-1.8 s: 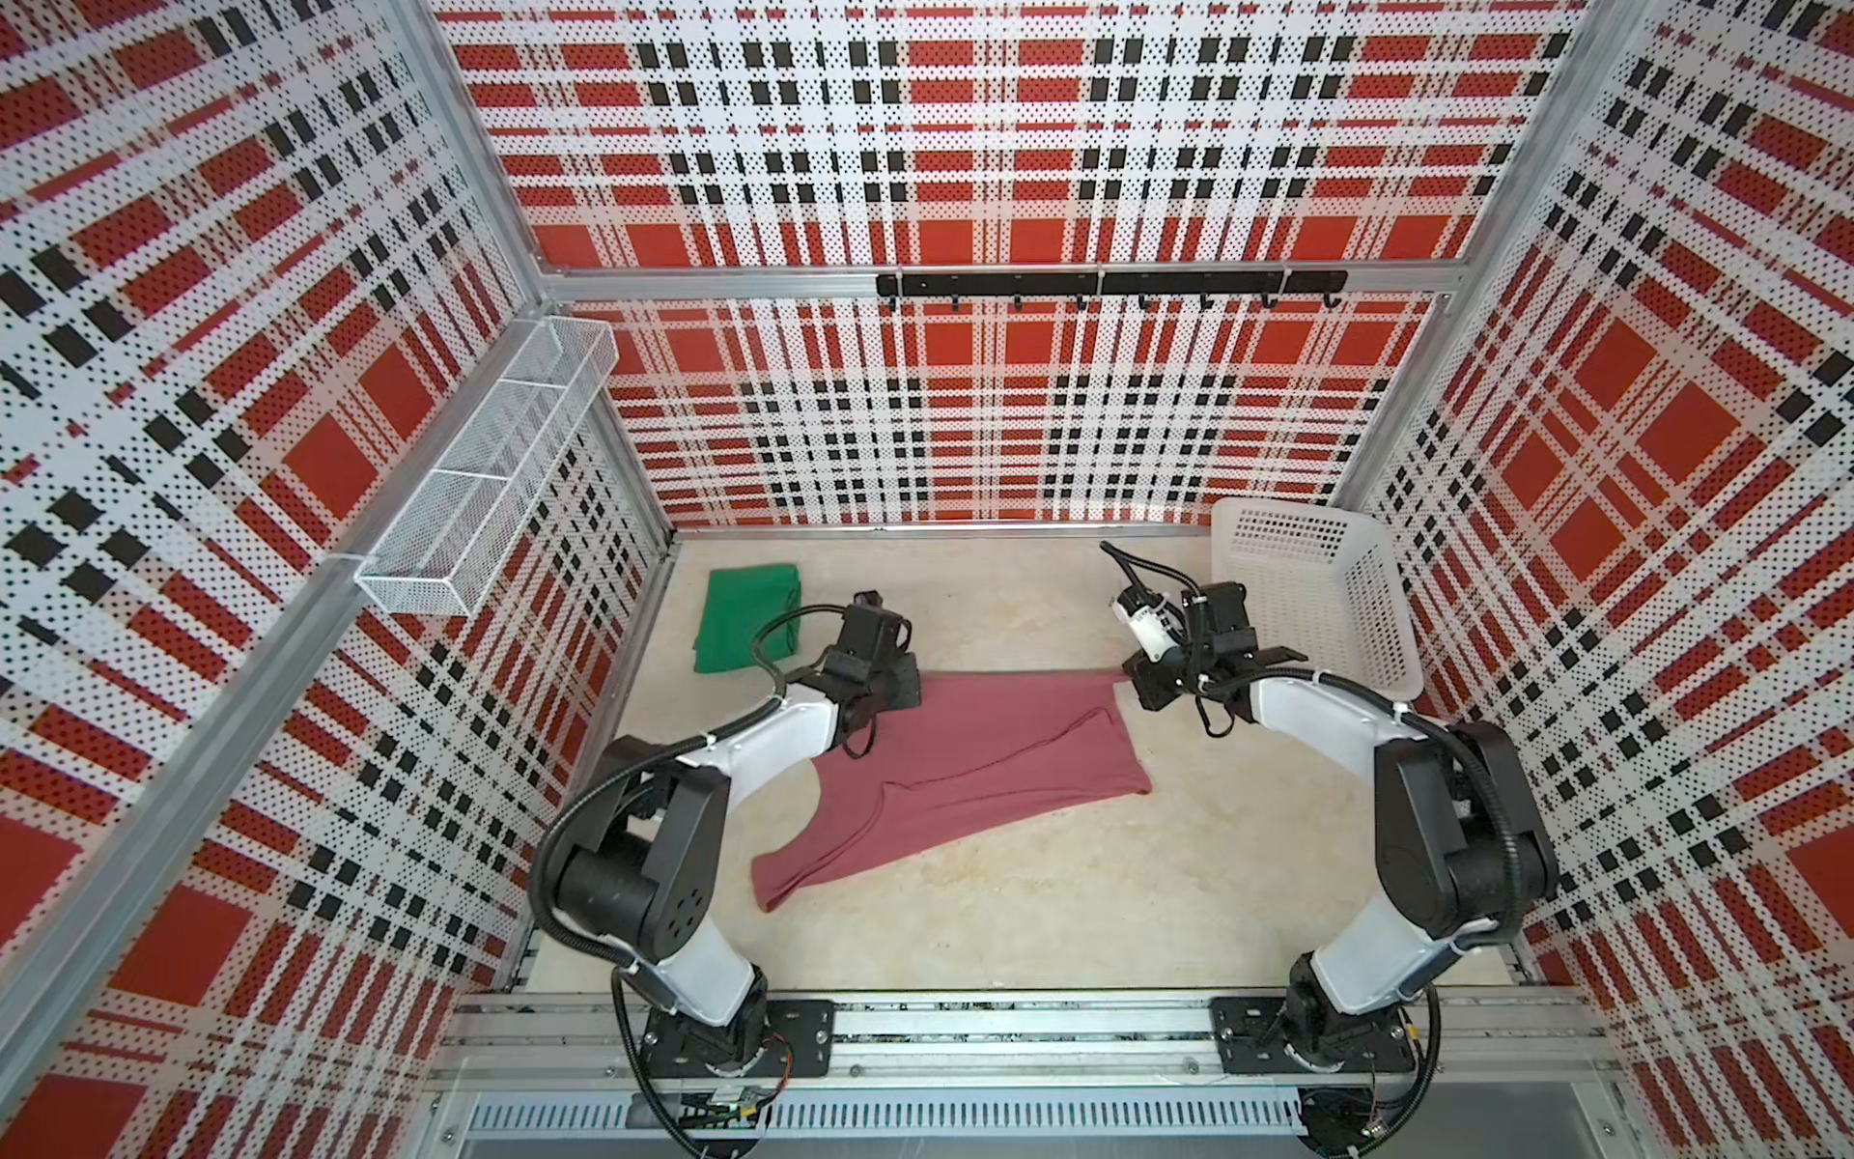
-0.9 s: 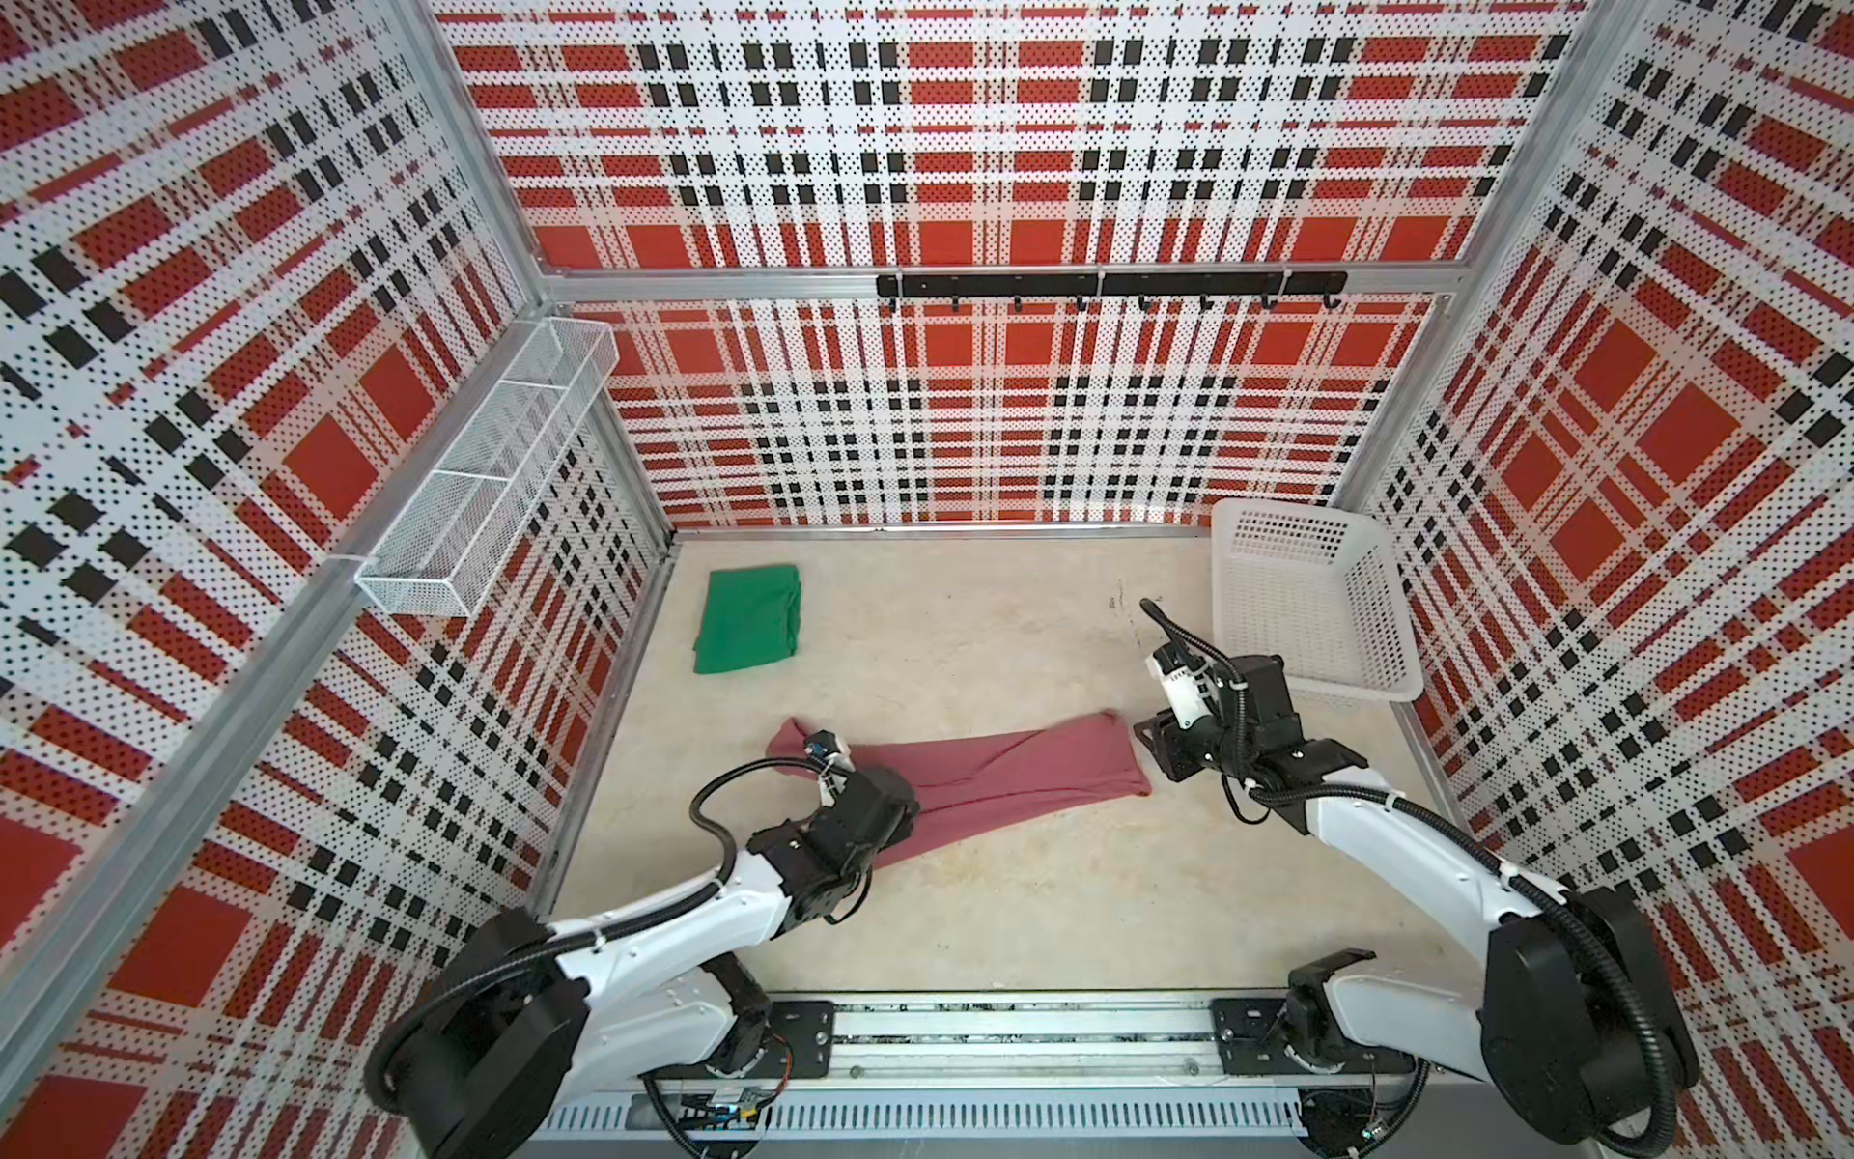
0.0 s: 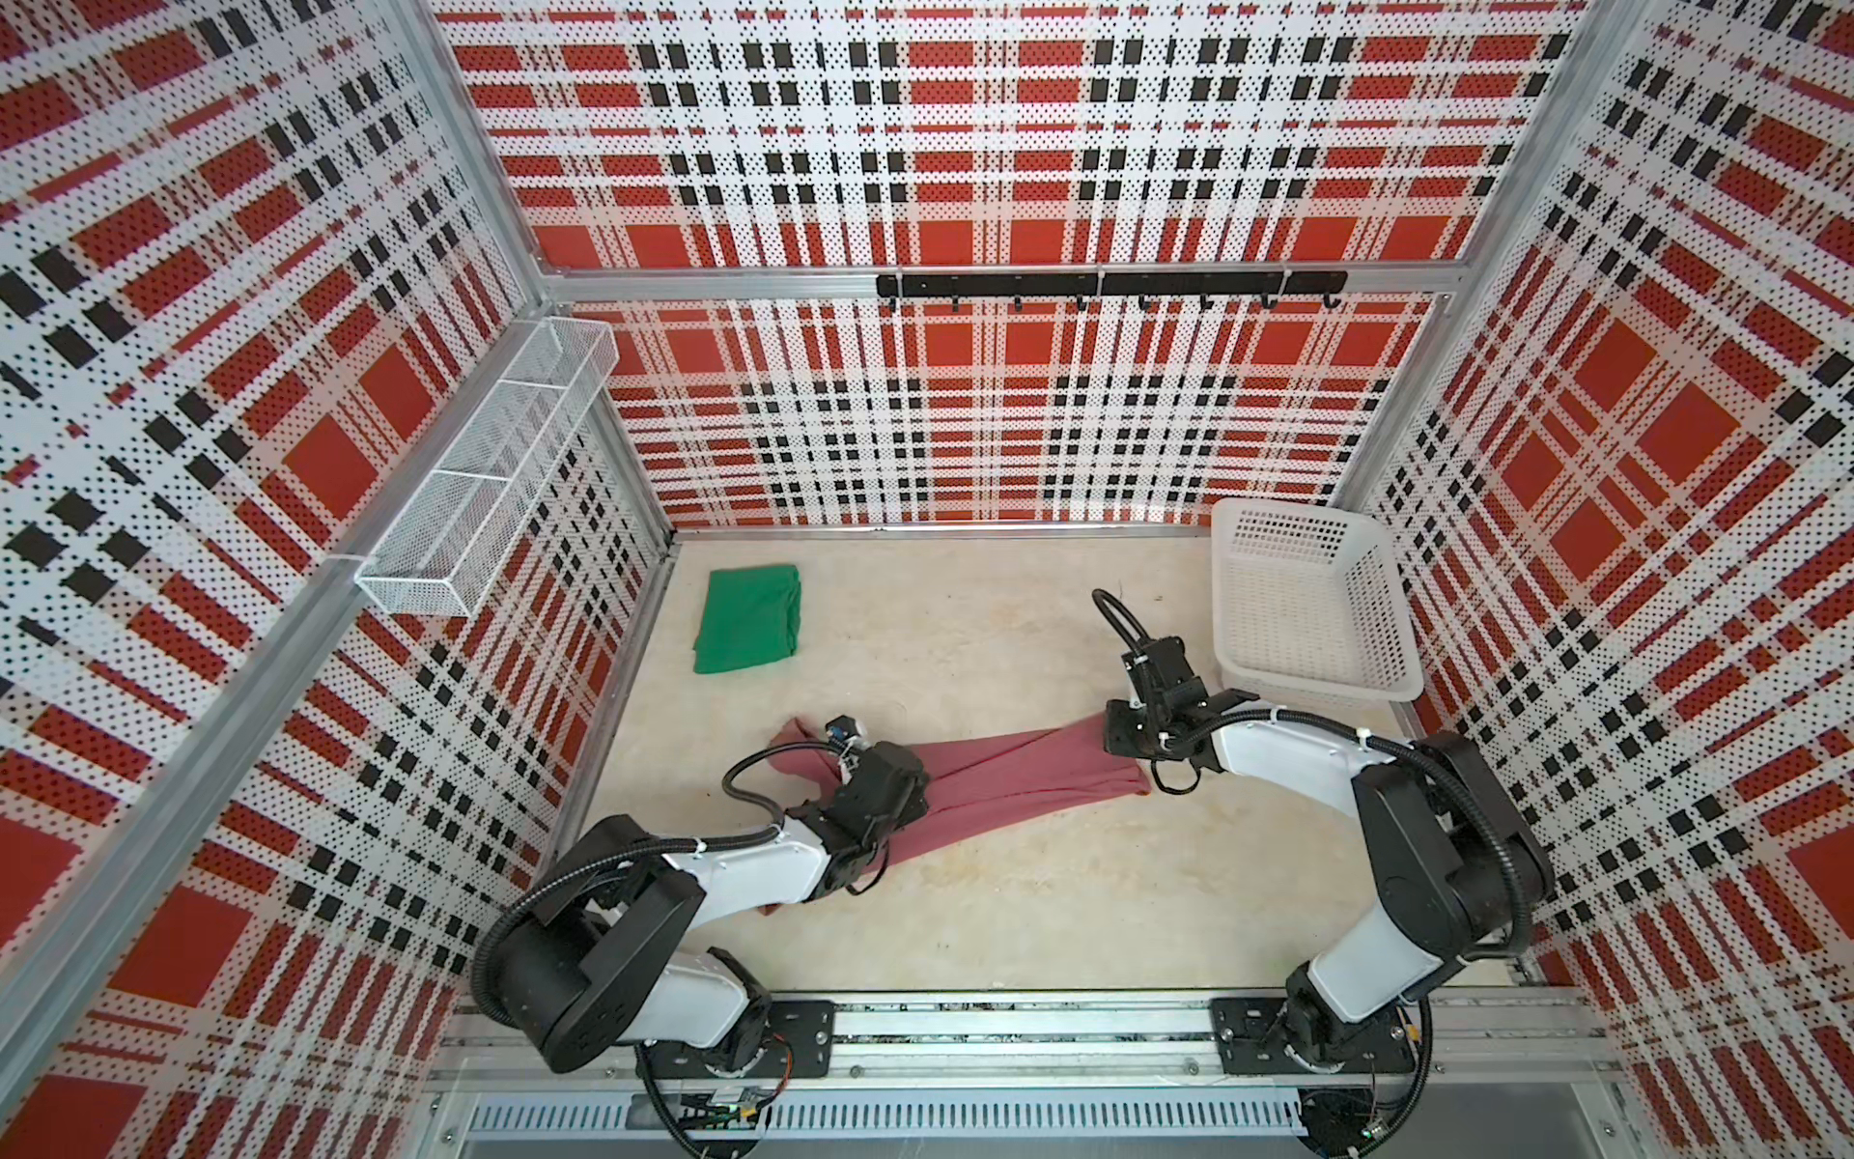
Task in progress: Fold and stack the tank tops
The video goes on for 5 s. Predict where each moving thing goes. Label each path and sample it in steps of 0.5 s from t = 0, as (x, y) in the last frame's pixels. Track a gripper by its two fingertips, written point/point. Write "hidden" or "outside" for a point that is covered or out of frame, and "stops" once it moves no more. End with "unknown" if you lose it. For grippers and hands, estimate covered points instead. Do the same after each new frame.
robot's left gripper: (888, 786)/(911, 775) (866, 763)/(889, 746) (891, 768)/(913, 754) (886, 758)/(907, 746) (887, 759)/(909, 749) (887, 759)/(909, 749) (885, 760)/(908, 750) (878, 761)/(900, 751) (859, 749)/(884, 737) (795, 706)/(820, 692) (784, 747)/(809, 731)
robot's right gripper: (1108, 730)/(1126, 732) (1100, 691)/(1116, 692) (1082, 703)/(1093, 703) (1145, 720)/(1161, 721) (1078, 686)/(1099, 679) (1087, 712)/(1106, 701) (1115, 705)/(1117, 704) (1147, 701)/(1157, 699) (1089, 707)/(1105, 706) (1065, 743)/(1078, 743) (1065, 743)/(1078, 743)

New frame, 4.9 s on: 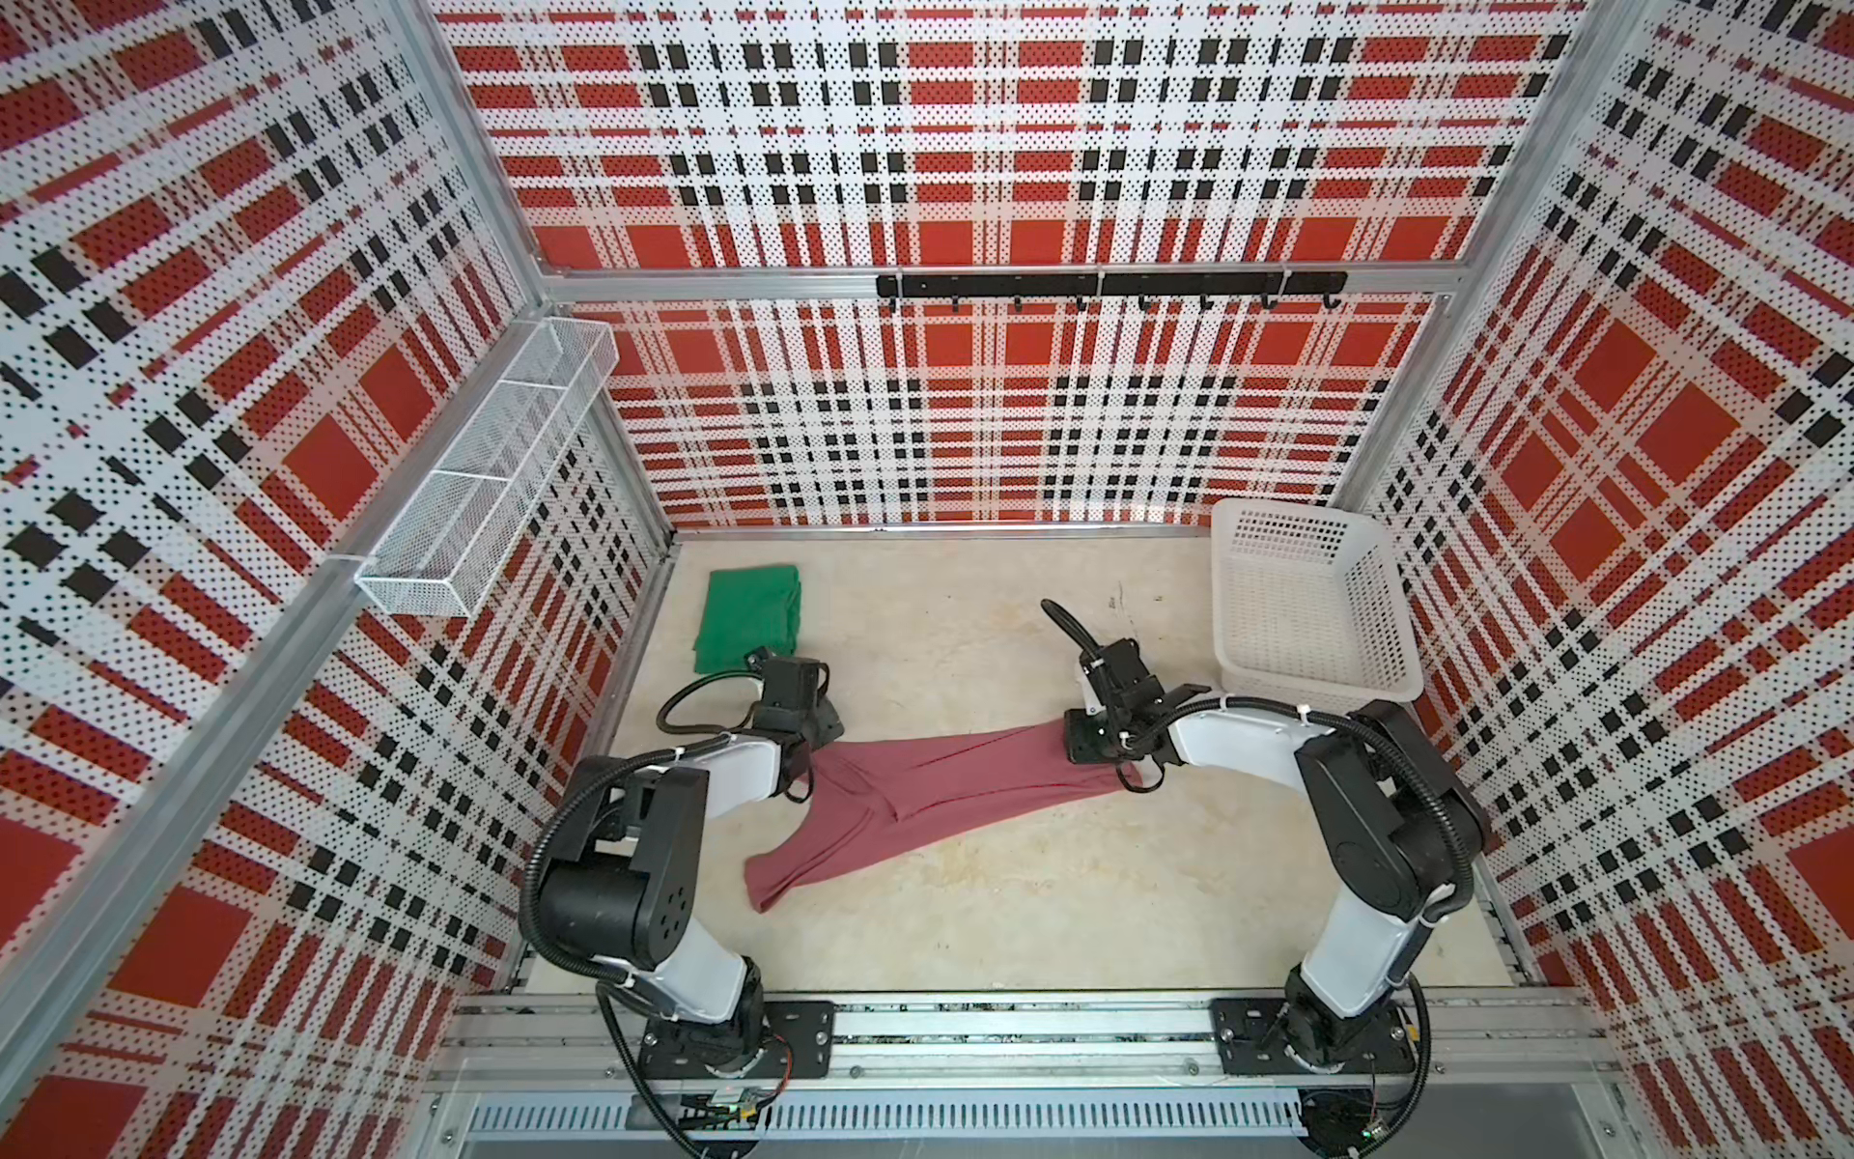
dusty red tank top: (938, 791) (945, 785) (952, 779) (959, 774) (973, 764) (988, 754) stops
robot's left gripper: (796, 725)/(822, 711) (730, 763)/(753, 741) (821, 785)/(839, 771) (859, 750)/(871, 741) (963, 637)/(982, 631) (946, 602)/(984, 601) (887, 635)/(912, 629) (914, 599)/(941, 591) (915, 649)/(950, 643) (939, 902)/(964, 889) (962, 943)/(978, 925)
robot's right gripper: (1064, 743)/(1077, 743) (1069, 741)/(1082, 741) (1079, 721)/(1080, 720) (1093, 756)/(1095, 756) (1050, 858)/(1052, 858) (1088, 788)/(1104, 790) (1064, 824)/(1069, 824) (1032, 864)/(1051, 864) (1068, 876)/(1092, 879) (1069, 903)/(1094, 908) (1063, 905)/(1087, 911)

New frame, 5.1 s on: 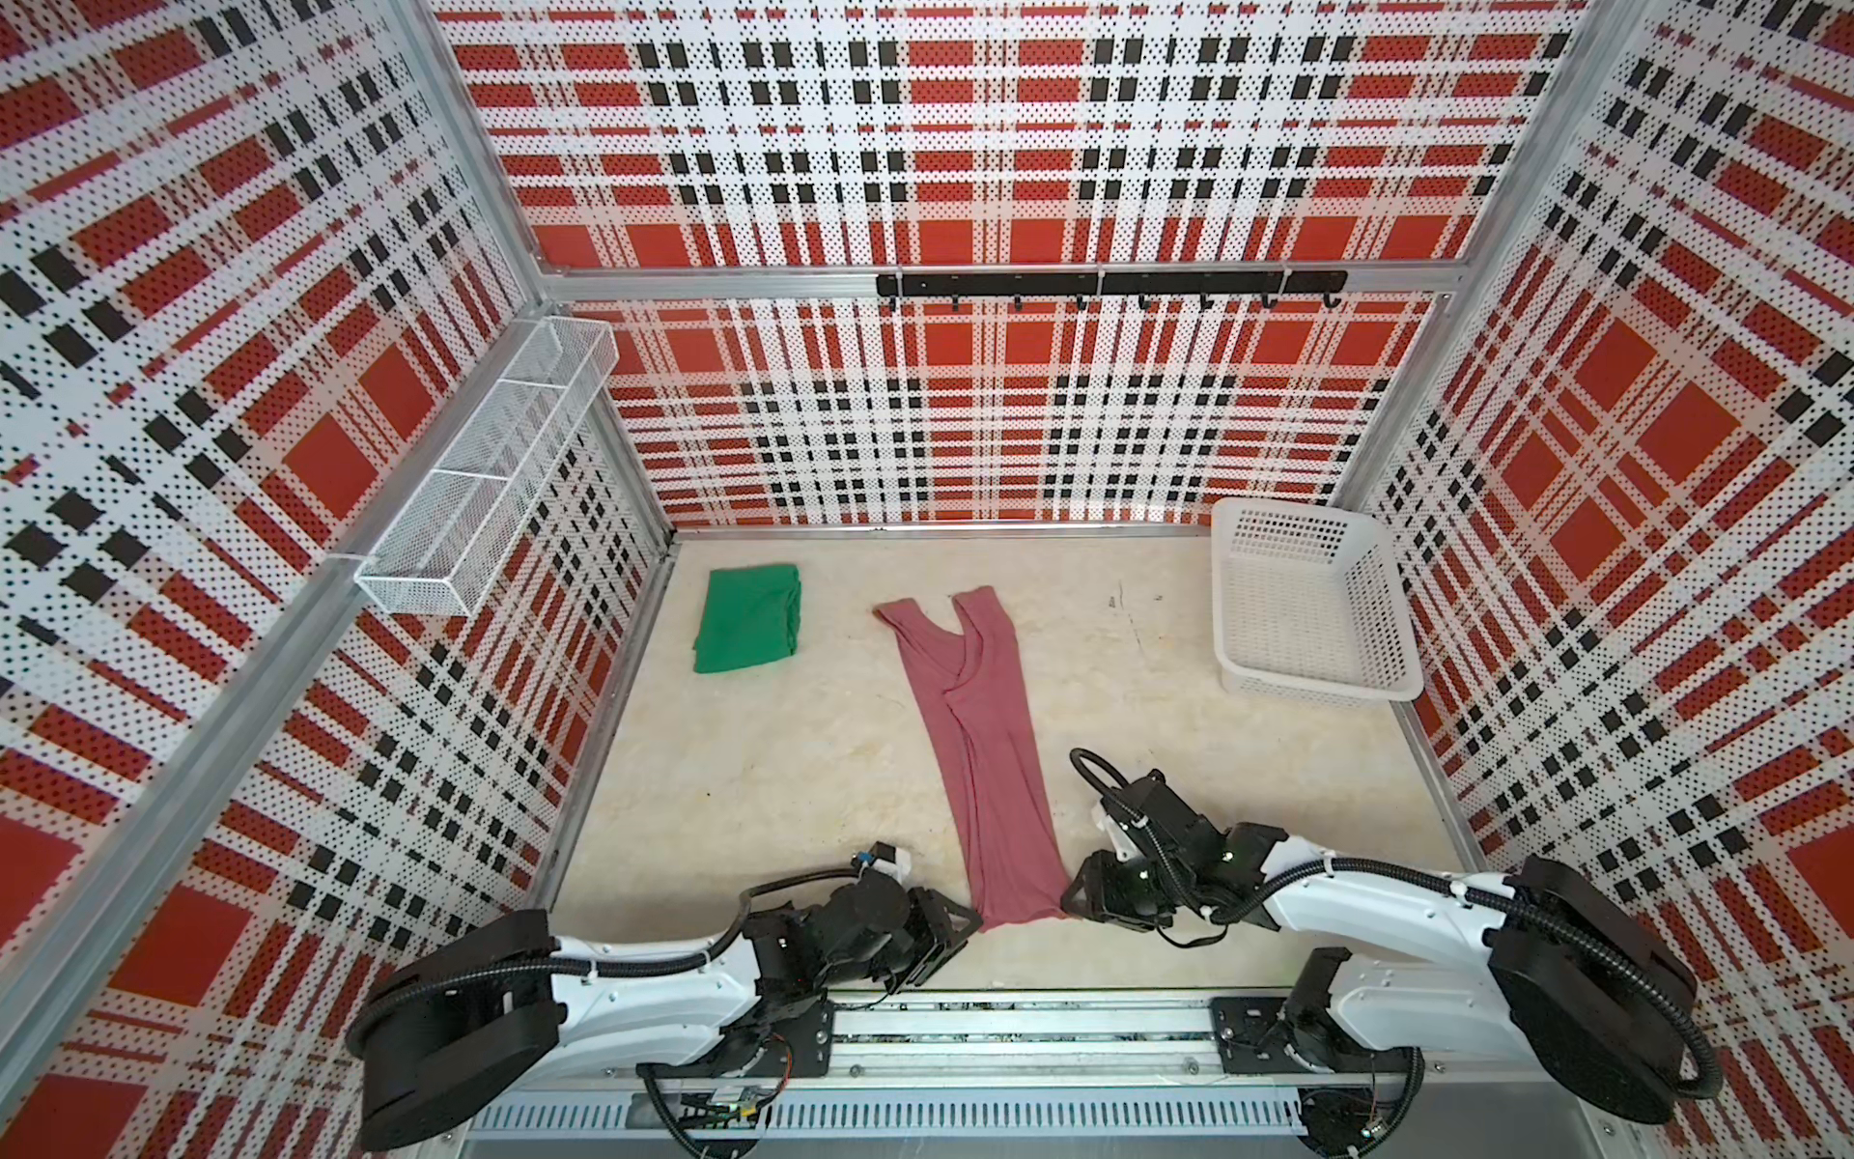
dusty red tank top: (985, 753) (985, 753) (985, 753) (980, 735) (975, 716) (971, 700) stops
robot's left gripper: (964, 940)/(980, 922) (971, 922)/(981, 910) (983, 914)/(983, 914) (965, 923)/(965, 923) (962, 811)/(962, 811) (929, 742)/(930, 742) (925, 698)/(927, 697) (927, 664)/(946, 656) (937, 694)/(950, 687) (924, 640)/(937, 635) (949, 733)/(956, 730)
robot's right gripper: (1064, 906)/(1088, 912) (1062, 909)/(1075, 912) (1070, 909)/(1072, 910) (1081, 899)/(1084, 899) (1046, 783)/(1049, 782) (1027, 711)/(1029, 710) (1003, 678)/(1017, 675) (1017, 670)/(1036, 667) (989, 688)/(1000, 687) (993, 658)/(1011, 657) (998, 688)/(1006, 687)

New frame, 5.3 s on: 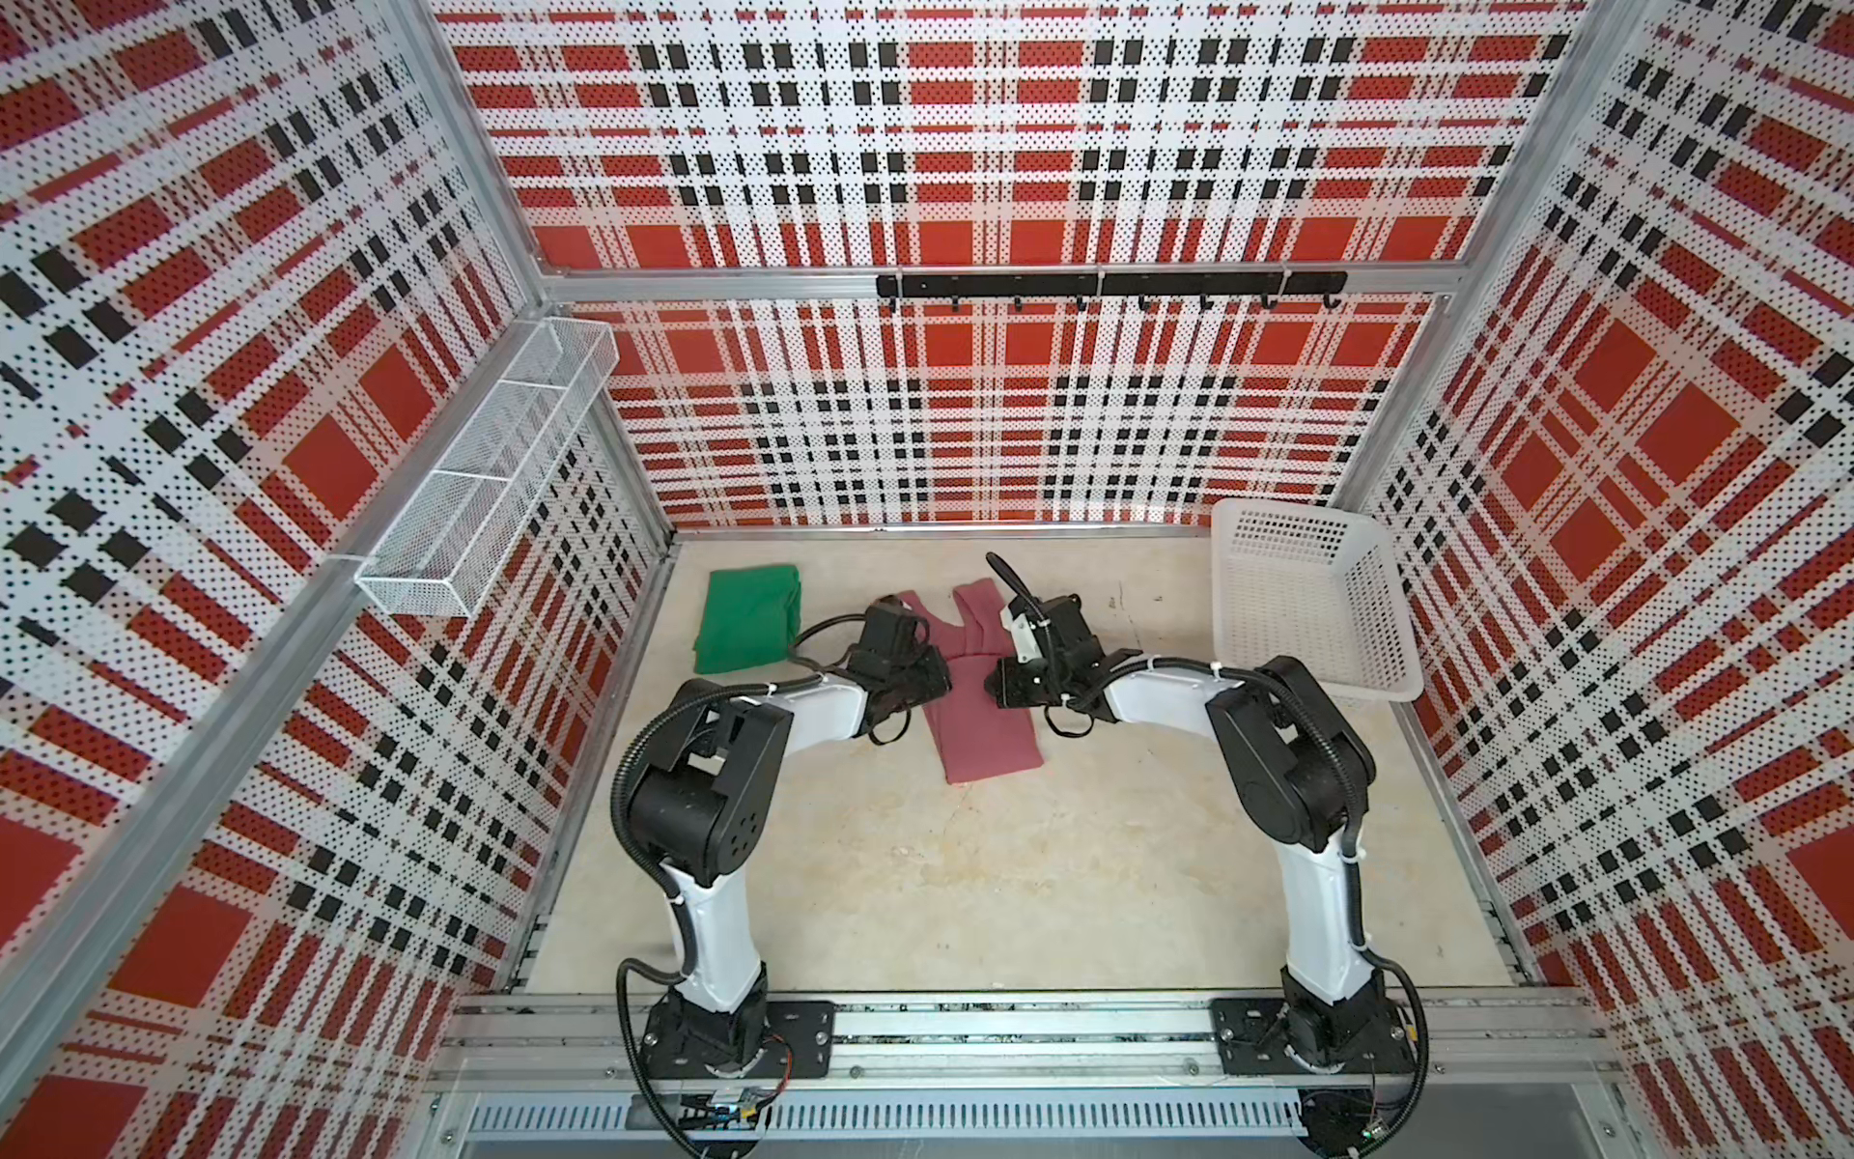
dusty red tank top: (973, 684) (973, 684) (970, 681) (970, 702) (970, 707) (970, 707) (970, 707) (970, 707) (977, 728) (977, 725) (973, 710)
robot's left gripper: (939, 675)/(947, 672) (917, 649)/(926, 646) (953, 717)/(962, 714) (922, 725)/(952, 717) (912, 846)/(934, 830) (925, 836)/(942, 817) (936, 821)/(948, 807) (943, 817)/(943, 816) (963, 828)/(964, 828) (941, 769)/(942, 769) (921, 722)/(921, 722)
robot's right gripper: (985, 683)/(992, 683) (991, 658)/(1005, 659) (1003, 743)/(1014, 743) (1011, 786)/(1035, 787) (1025, 820)/(1045, 824) (1022, 818)/(1040, 824) (1011, 807)/(1027, 813) (1021, 812)/(1023, 813) (1034, 831)/(1037, 832) (1032, 770)/(1034, 770) (1020, 699)/(1022, 698)

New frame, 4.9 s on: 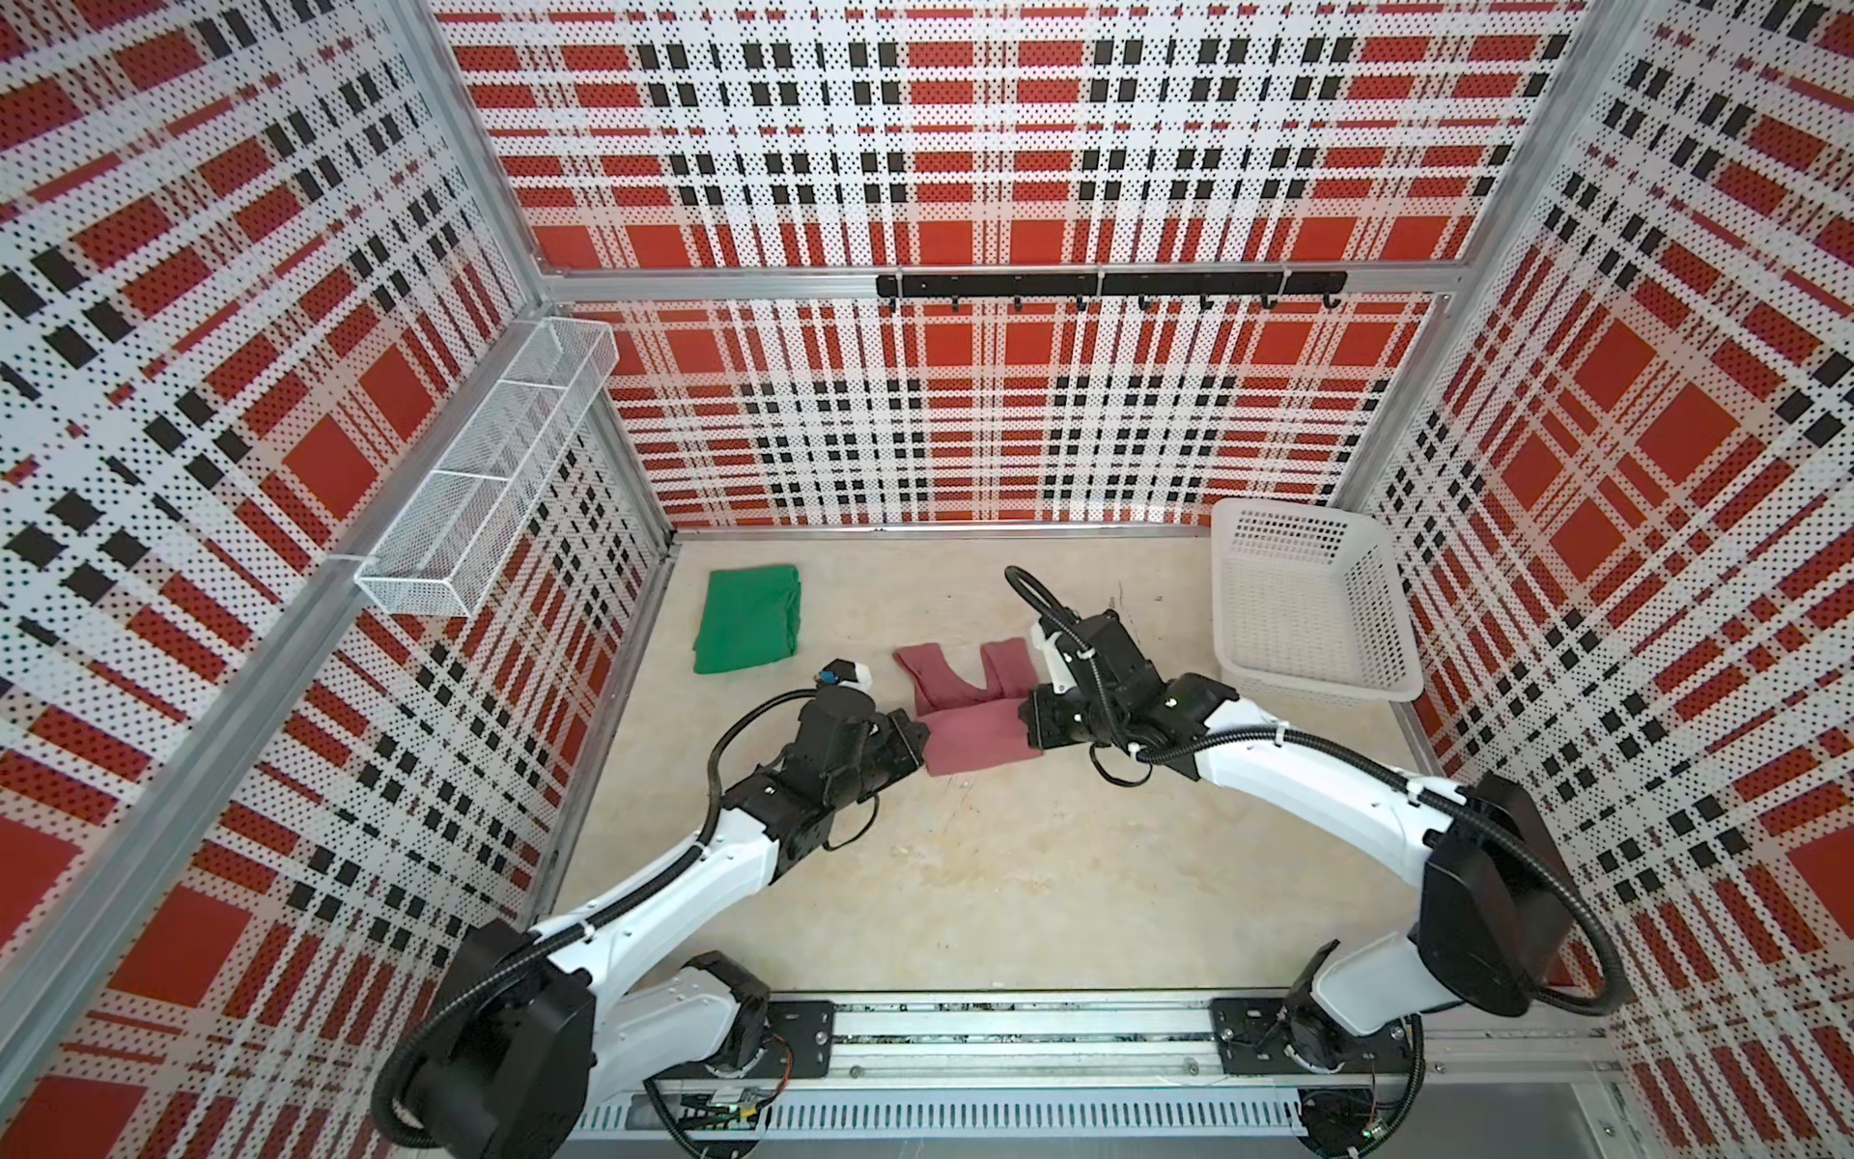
dusty red tank top: (973, 710) (970, 698) (971, 681) (972, 674) (970, 672) (973, 672) (973, 672) (976, 672) (976, 671) (976, 669) (945, 647)
robot's left gripper: (923, 731)/(924, 731) (909, 677)/(910, 677) (926, 629)/(926, 629) (902, 634)/(929, 620) (906, 653)/(934, 640) (913, 642)/(944, 626) (888, 631)/(915, 611) (916, 679)/(953, 654) (944, 683)/(965, 670) (951, 677)/(954, 676) (931, 632)/(934, 631)
robot's right gripper: (1024, 711)/(1026, 711) (1008, 666)/(1010, 666) (1016, 629)/(1018, 628) (1008, 629)/(1037, 628) (996, 646)/(1006, 646) (1008, 666)/(1024, 667) (977, 651)/(1006, 651) (1010, 666)/(1050, 677) (992, 666)/(1026, 677) (1000, 676)/(1005, 678) (980, 649)/(985, 650)

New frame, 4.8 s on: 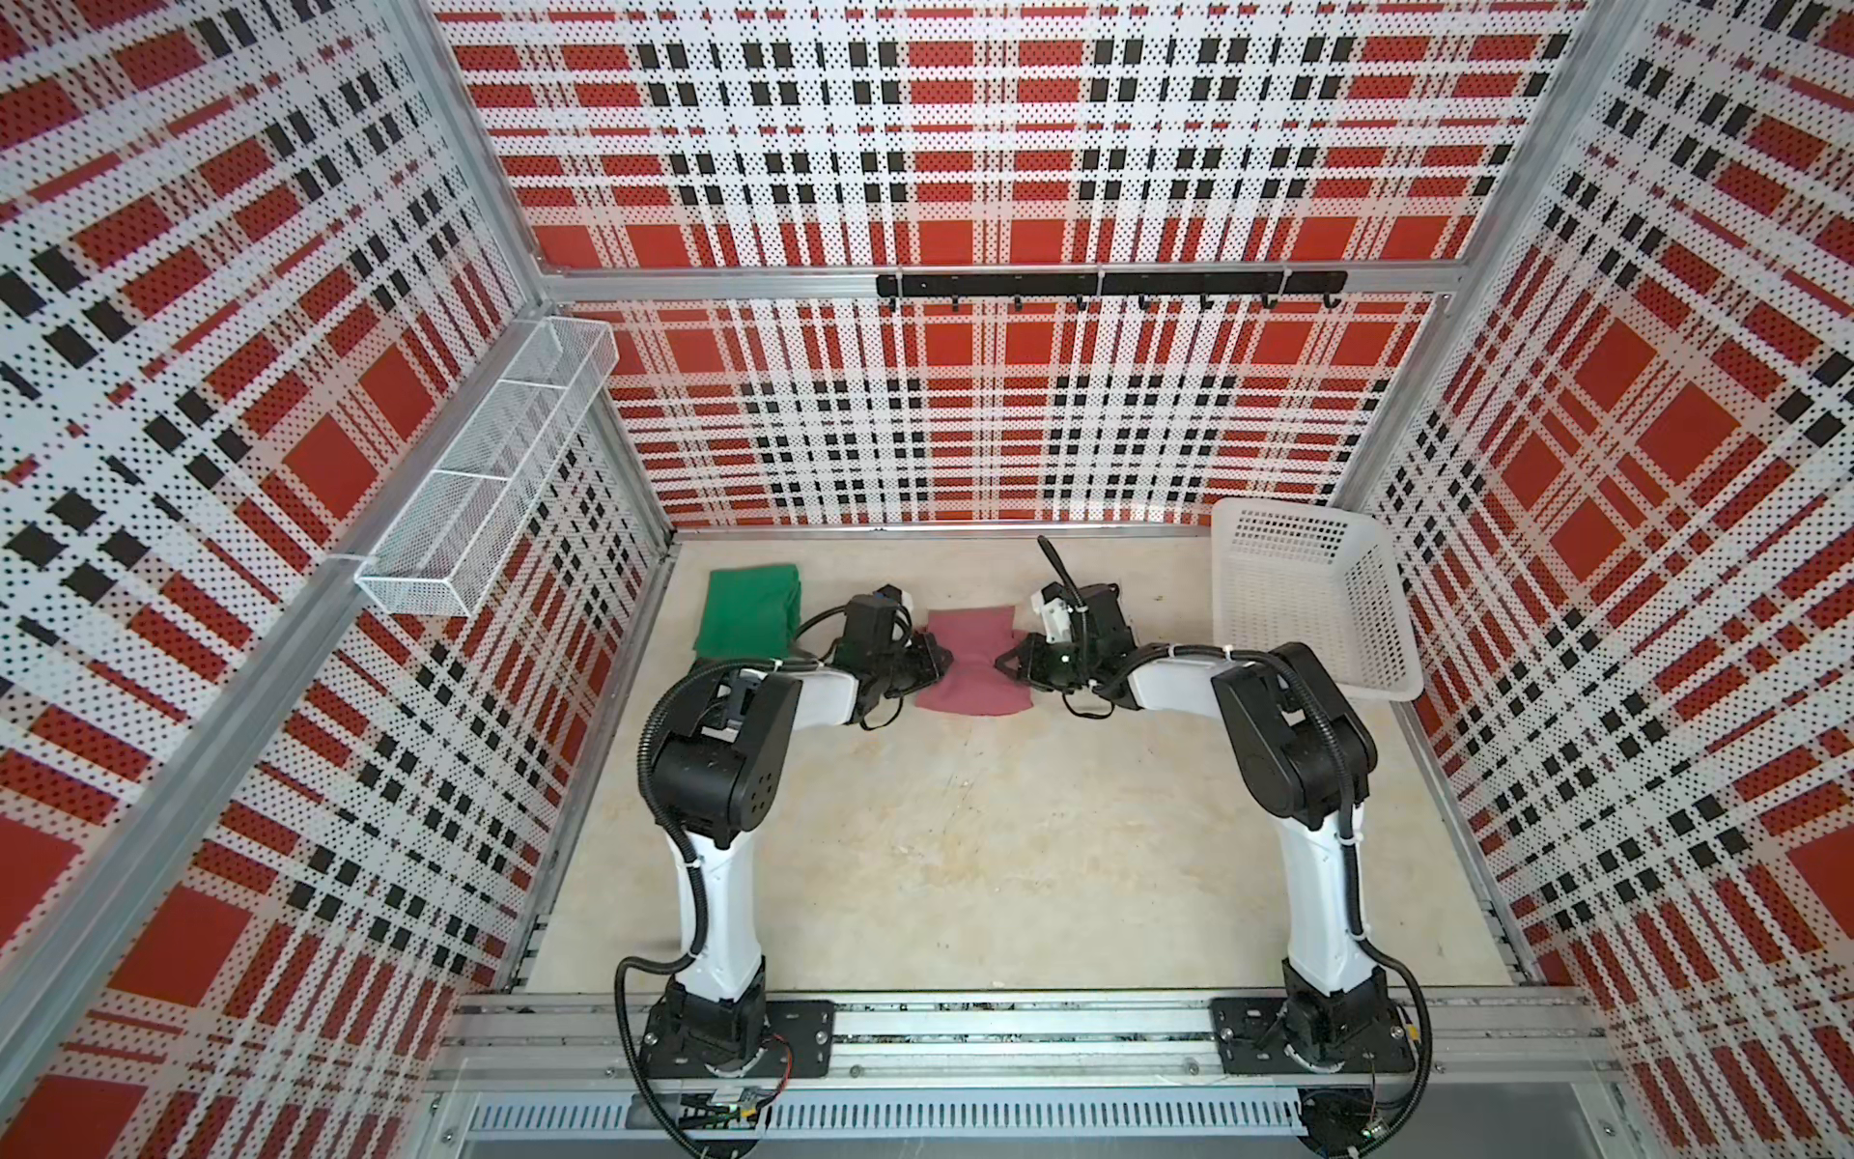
dusty red tank top: (973, 661) (914, 631) (864, 626) (836, 569) (769, 579) (746, 620) (745, 623) (763, 618) (783, 610) stops
folded green tank top: (747, 617) (747, 617) (747, 617) (747, 617) (747, 617) (747, 617) (747, 617) (761, 614) (780, 612) stops
robot's left gripper: (946, 658)/(949, 657) (888, 618)/(891, 617) (847, 606)/(851, 605) (825, 535)/(829, 535) (732, 551)/(736, 550) (673, 633)/(726, 618) (664, 563)/(715, 547) (725, 615)/(782, 593) (733, 596)/(796, 584) (708, 690)/(778, 671) (708, 673)/(777, 655)
robot's right gripper: (995, 665)/(999, 667) (936, 638)/(940, 639) (933, 662)/(963, 666) (973, 671)/(1003, 674) (974, 675)/(1005, 677) (976, 676)/(1006, 677) (991, 665)/(1023, 665) (1006, 674)/(1040, 673) (1053, 652)/(1109, 641) (1201, 716)/(1274, 719) (1231, 674)/(1306, 685)

